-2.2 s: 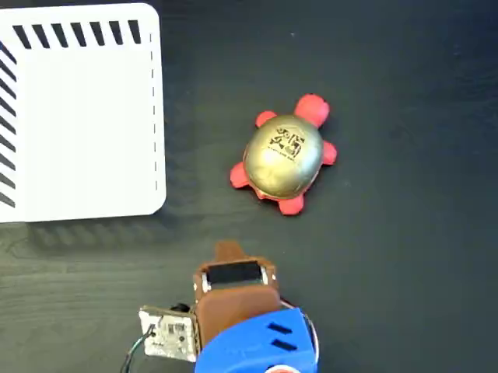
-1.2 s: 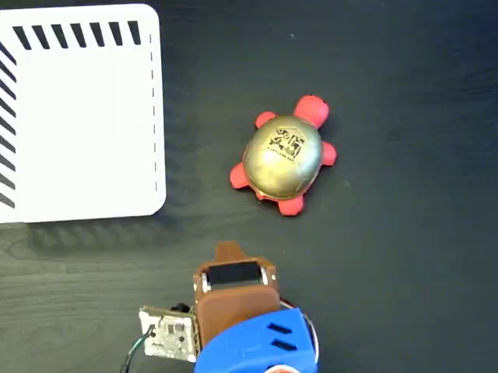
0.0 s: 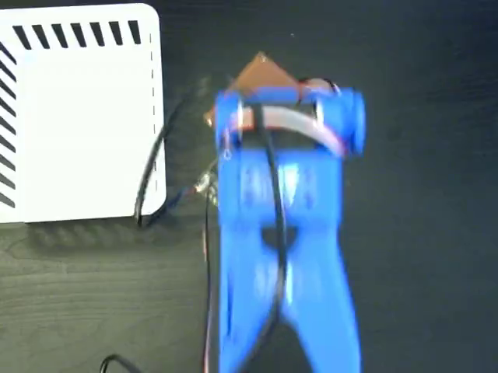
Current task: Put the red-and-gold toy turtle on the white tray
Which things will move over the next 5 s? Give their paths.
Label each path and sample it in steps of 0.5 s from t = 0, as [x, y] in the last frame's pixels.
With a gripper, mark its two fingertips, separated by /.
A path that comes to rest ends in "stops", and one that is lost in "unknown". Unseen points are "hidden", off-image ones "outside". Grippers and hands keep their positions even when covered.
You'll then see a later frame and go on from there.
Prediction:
red-and-gold toy turtle: hidden [285, 155] [285, 155] [285, 155] [285, 155] [285, 155] [285, 155] [285, 155] [285, 155] [283, 150] [270, 118]
brown robot gripper: [272, 109]/[281, 117] [285, 121]/[295, 129] [287, 125]/[300, 134] [277, 124]/[308, 143] [254, 115]/[320, 157] [243, 120]/[319, 165] [243, 126]/[320, 173] [242, 131]/[317, 176] [255, 136]/[315, 175] [259, 132]/[311, 170] [248, 95]/[296, 141]

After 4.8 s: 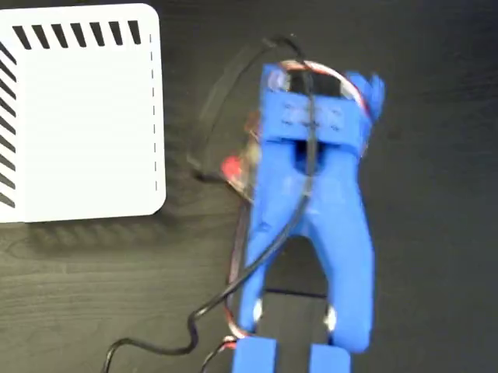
red-and-gold toy turtle: [280, 144] [254, 79] hidden [100, 80] [84, 108] [79, 119] [76, 129] [76, 135] [77, 140] stops
brown robot gripper: [257, 124]/[309, 164] [234, 50]/[276, 106] [185, 16]/[200, 87] [81, 46]/[100, 118] [66, 78]/[86, 143] [62, 89]/[81, 153] [58, 98]/[78, 161] [56, 90]/[78, 161] [60, 75]/[83, 145] [85, 40]/[100, 86] [110, 5]/[118, 27]

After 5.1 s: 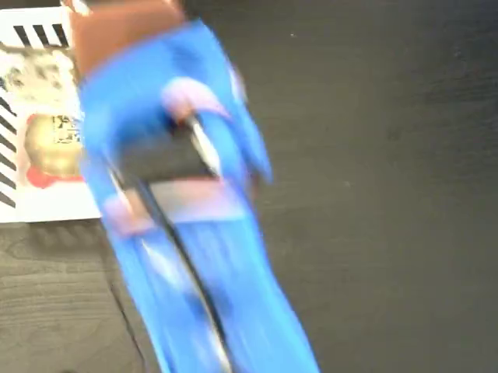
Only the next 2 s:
brown robot gripper: [113, 0]/[121, 19] [193, 69]/[196, 79] [215, 185]/[218, 193] [226, 237]/[228, 244] [224, 244]/[226, 250]

